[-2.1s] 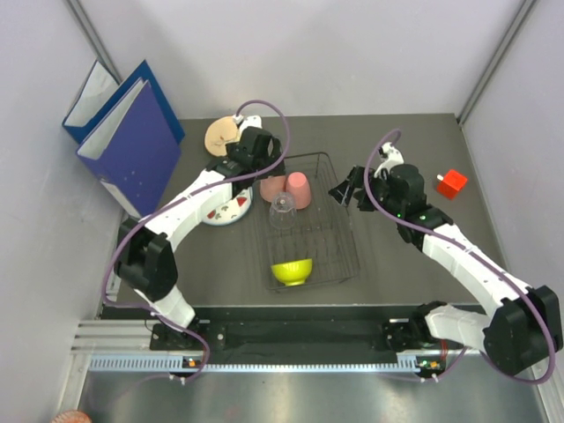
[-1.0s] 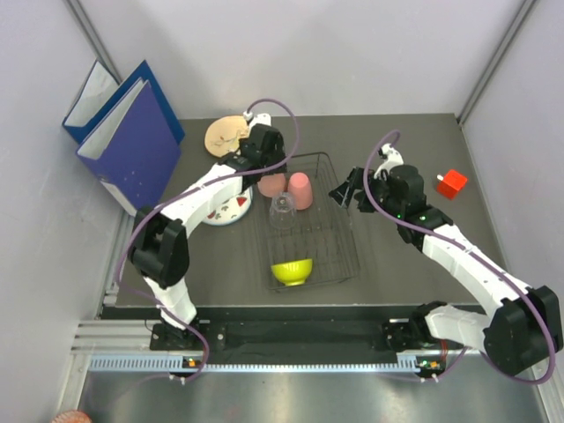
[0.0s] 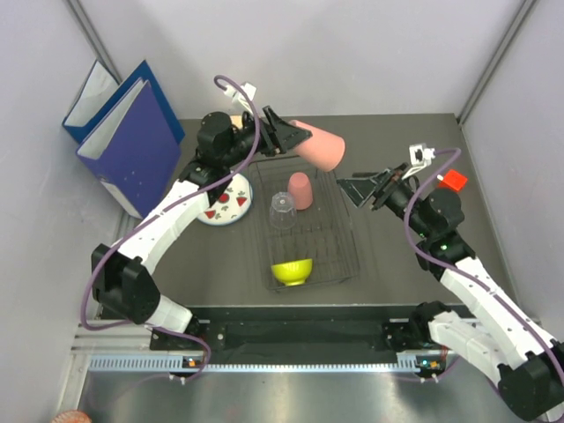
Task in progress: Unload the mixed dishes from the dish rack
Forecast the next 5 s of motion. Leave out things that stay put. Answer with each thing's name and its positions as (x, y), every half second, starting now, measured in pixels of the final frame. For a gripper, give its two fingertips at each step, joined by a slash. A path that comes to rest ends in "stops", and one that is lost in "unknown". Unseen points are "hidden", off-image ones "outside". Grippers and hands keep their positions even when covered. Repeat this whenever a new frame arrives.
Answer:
pink cup: (316, 145) (321, 146) (328, 145) (352, 130) hidden (423, 161) (415, 157) (410, 155) (408, 149) stops
robot's left gripper: (297, 134)/(310, 132) (304, 136)/(313, 133) (305, 135)/(312, 133) (244, 144)/(261, 129) (232, 181)/(251, 161) (235, 189)/(255, 169) (239, 194)/(258, 174) (241, 196)/(261, 177) (241, 197)/(262, 178) (261, 179)/(289, 172) (279, 177)/(308, 179)
robot's right gripper: (337, 179)/(353, 174) (329, 166)/(343, 163) (335, 159)/(335, 159) (374, 124)/(374, 124) (387, 116)/(387, 116) (414, 152)/(414, 152) (405, 147)/(406, 147) (397, 143)/(412, 151) (397, 128)/(413, 138) (350, 135)/(369, 140) (344, 168)/(364, 171)

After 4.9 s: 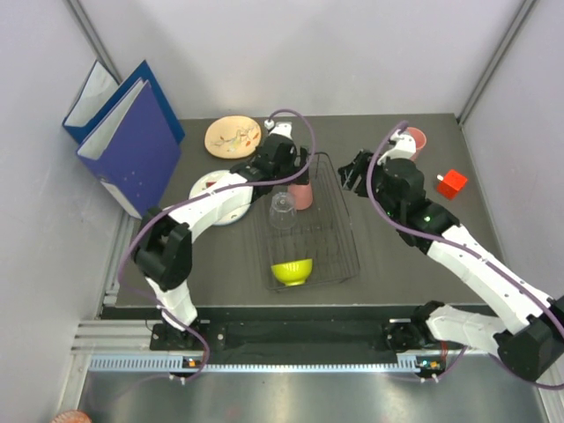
pink cup: (300, 190) (300, 190) (301, 186) (306, 164) (329, 153) (329, 148) (331, 149) (347, 142) (412, 98) (421, 131) (414, 135)
robot's left gripper: (277, 174)/(306, 175) (287, 178)/(313, 181) (289, 179)/(308, 181) (293, 150)/(313, 151) (310, 144)/(323, 143) (312, 135)/(314, 132) (315, 137)/(315, 133) (317, 140)/(317, 135) (271, 147)/(288, 132) (266, 167)/(284, 151) (267, 175)/(286, 160)
robot's right gripper: (341, 169)/(360, 172) (346, 169)/(365, 172) (346, 173)/(365, 176) (355, 168)/(374, 173) (359, 169)/(375, 170) (352, 169)/(363, 168) (338, 161)/(347, 160) (342, 155)/(342, 155) (415, 84)/(415, 84) (413, 122)/(413, 122) (410, 122)/(410, 122)

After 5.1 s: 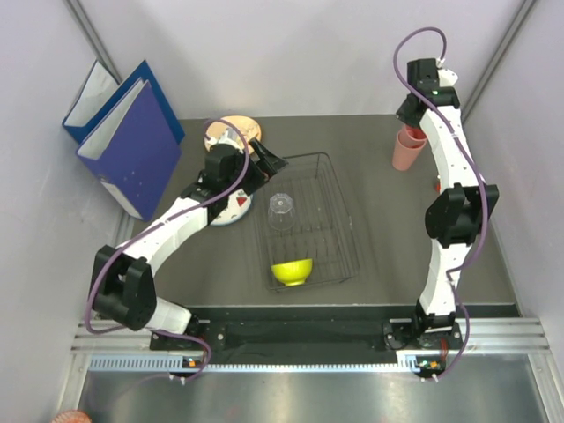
clear glass: (282, 211) (282, 211) (282, 211) (282, 211) (282, 211) (283, 208) (286, 195) (304, 176) (310, 167) (316, 167) (384, 171)
robot's left gripper: (269, 179)/(287, 163) (271, 184)/(289, 168) (272, 186)/(291, 170) (268, 185)/(292, 175) (265, 201)/(294, 199) (267, 209)/(290, 208) (268, 203)/(290, 202) (292, 171)/(305, 170) (305, 166)/(303, 159) (308, 167)/(305, 159) (283, 156)/(297, 143)
robot's right gripper: (408, 122)/(408, 122) (407, 122)/(407, 122) (399, 105)/(416, 118) (366, 118)/(384, 122) (329, 180)/(345, 181) (327, 185)/(344, 186) (330, 185)/(347, 186) (346, 181)/(359, 181) (335, 181)/(345, 179) (322, 178)/(322, 178) (391, 147)/(391, 147)

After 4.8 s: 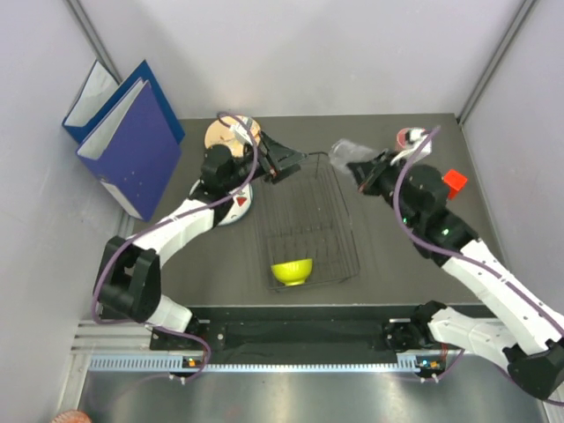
clear glass: (352, 158) (430, 191) (418, 188) (411, 188) (411, 188) hidden (411, 188) stops
lime green bowl: (292, 271) (292, 271) (292, 271) (292, 271) (292, 271) (292, 271) (292, 271) (292, 271) (293, 271) (294, 263) (302, 226)
black wire dish rack: (304, 221) (304, 221) (304, 221) (304, 221) (304, 221) (304, 221) (304, 221) (304, 221) (301, 220) (296, 215) (295, 213)
robot's left gripper: (300, 166)/(307, 154) (254, 181)/(274, 163) (247, 193)/(268, 174) (247, 195)/(268, 176) (248, 196)/(271, 180) (276, 207)/(299, 217) (291, 252)/(297, 270) (290, 257)/(297, 276) (299, 271)/(300, 273) (302, 270)/(302, 270) (311, 239)/(311, 240)
robot's right gripper: (351, 163)/(351, 163) (422, 190)/(422, 190) (408, 190)/(408, 190) (402, 180)/(407, 184) (392, 145)/(404, 154) (363, 173)/(375, 176) (355, 186)/(366, 188) (355, 190)/(366, 191) stops

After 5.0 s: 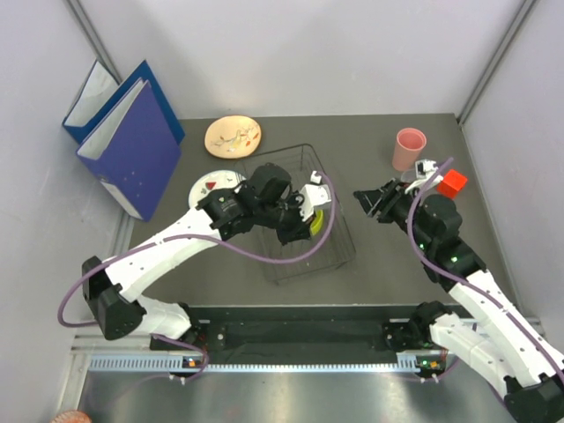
lime green bowl: (303, 222) (294, 215) (326, 207) (344, 211) (342, 219) (350, 209) (365, 156) (355, 135) (349, 142) (346, 154) (346, 157)
robot's left gripper: (311, 236)/(311, 236) (300, 240)/(301, 240) (335, 234)/(335, 234) (348, 240)/(348, 240) (342, 243)/(342, 244) (341, 205)/(342, 241) (289, 150)/(319, 173) (258, 179)/(291, 184) (250, 184)/(283, 186) (252, 190)/(285, 190) (250, 193)/(283, 193)
robot's right gripper: (356, 192)/(367, 193) (360, 172)/(372, 175) (351, 194)/(366, 195) (352, 197)/(360, 197) (356, 207)/(356, 207) (363, 206)/(363, 206) (388, 149)/(388, 149) (372, 137)/(372, 137) (366, 149)/(366, 149) (361, 155)/(362, 156) (356, 148)/(367, 154)

